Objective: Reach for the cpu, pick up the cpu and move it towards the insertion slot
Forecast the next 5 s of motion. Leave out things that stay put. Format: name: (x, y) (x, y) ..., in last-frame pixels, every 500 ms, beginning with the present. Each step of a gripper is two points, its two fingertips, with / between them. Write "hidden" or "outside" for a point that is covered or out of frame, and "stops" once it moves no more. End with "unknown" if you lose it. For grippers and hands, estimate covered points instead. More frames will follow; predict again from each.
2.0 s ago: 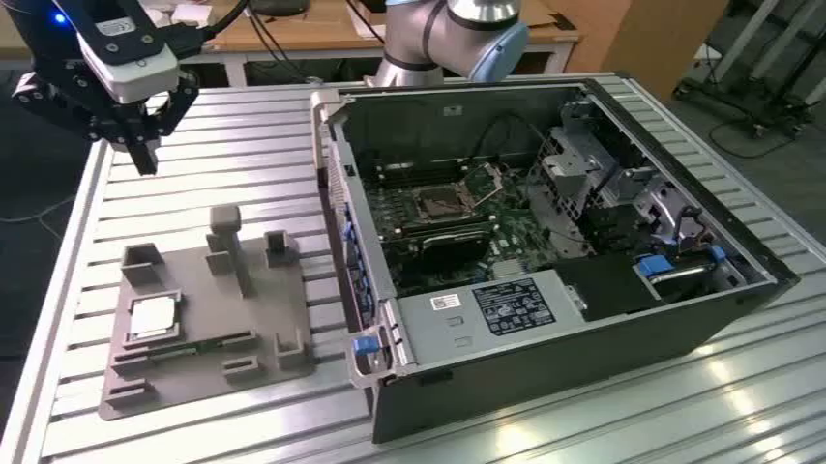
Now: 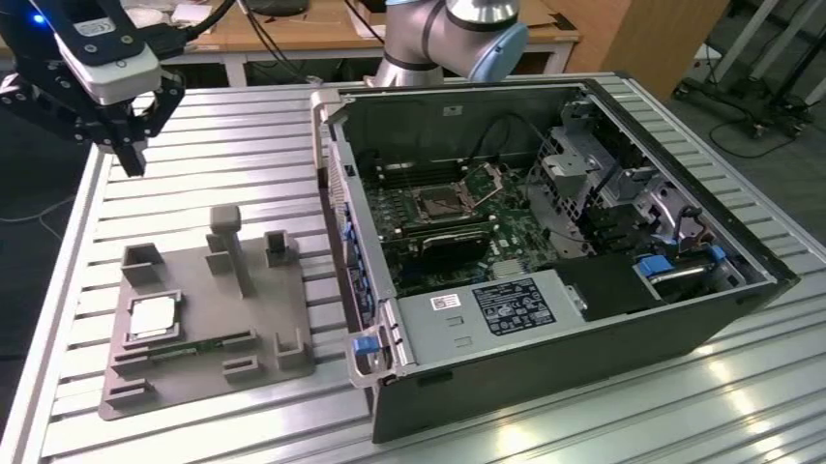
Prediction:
robot gripper: (132, 177)/(141, 175) (129, 180)/(138, 179) (126, 184)/(135, 183) (123, 187)/(132, 186) (123, 189)/(132, 188) (123, 191)/(133, 189) (124, 193)/(134, 192) (126, 200)/(136, 198) (127, 206)/(137, 205) (128, 212)/(137, 211) (129, 218)/(138, 217)

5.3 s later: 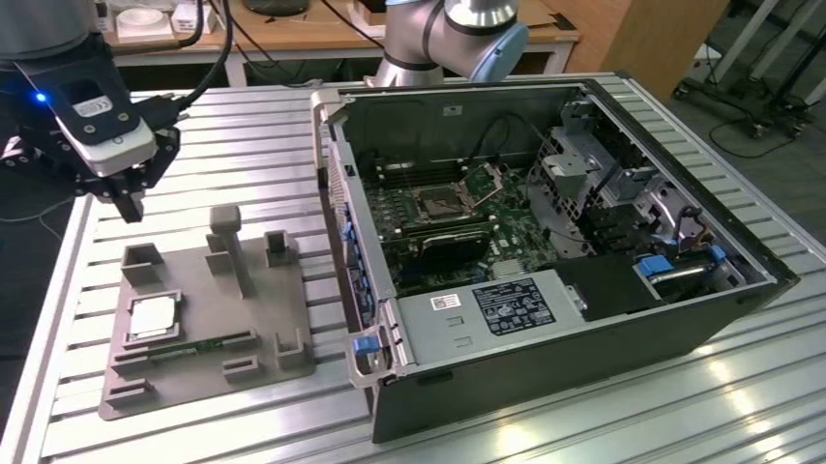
robot gripper: (129, 222)/(138, 220) (129, 224)/(139, 223) (130, 226)/(140, 225) (130, 229)/(141, 228) (130, 233)/(140, 231) (130, 237)/(140, 235) (130, 240)/(139, 239) (127, 244)/(137, 243) stops

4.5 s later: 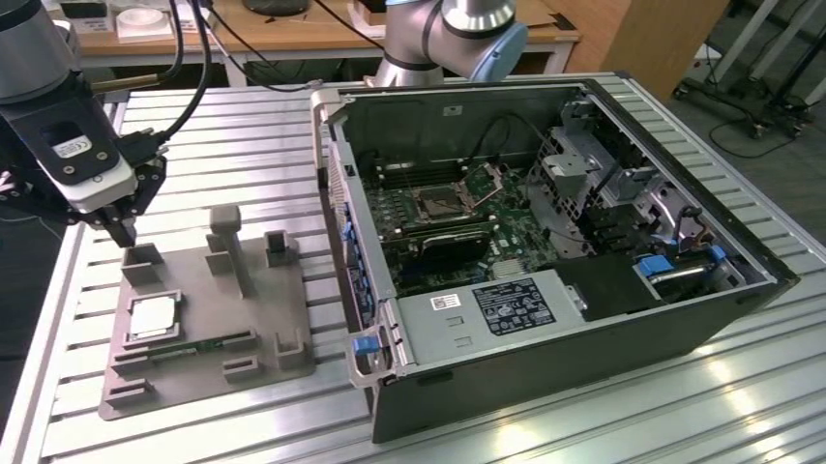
robot gripper: (123, 246)/(132, 245) (123, 246)/(132, 245) (121, 247)/(134, 245) (117, 247)/(137, 245) (113, 248)/(142, 244) (110, 249)/(145, 244) (111, 251)/(145, 246) (110, 254)/(143, 249) (108, 258)/(142, 253) (108, 262)/(142, 257) (107, 266)/(144, 260)

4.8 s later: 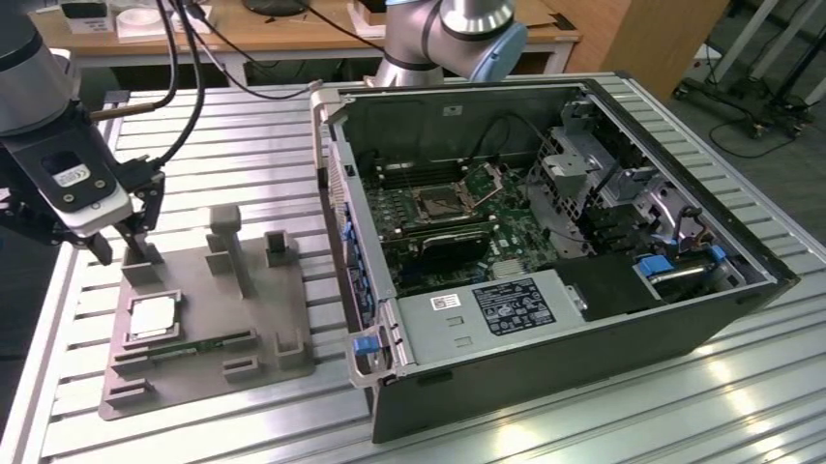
robot gripper: (107, 264)/(142, 259) (106, 269)/(147, 263) (106, 274)/(151, 266) (105, 278)/(156, 270) (105, 282)/(159, 273) (105, 284)/(161, 275) (103, 285)/(163, 275) (103, 289)/(165, 278) (104, 294)/(167, 283) (105, 300)/(169, 289) (105, 307)/(172, 295)

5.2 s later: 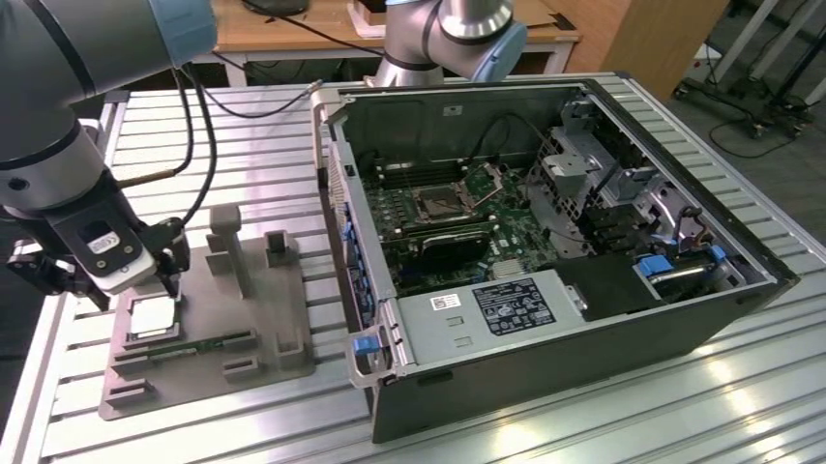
robot gripper: (106, 309)/(173, 298) (106, 311)/(174, 299) (107, 312)/(174, 300) (109, 313)/(176, 301) (110, 314)/(177, 303) (111, 317)/(178, 305) (113, 321)/(181, 309) (115, 324)/(182, 312) stops

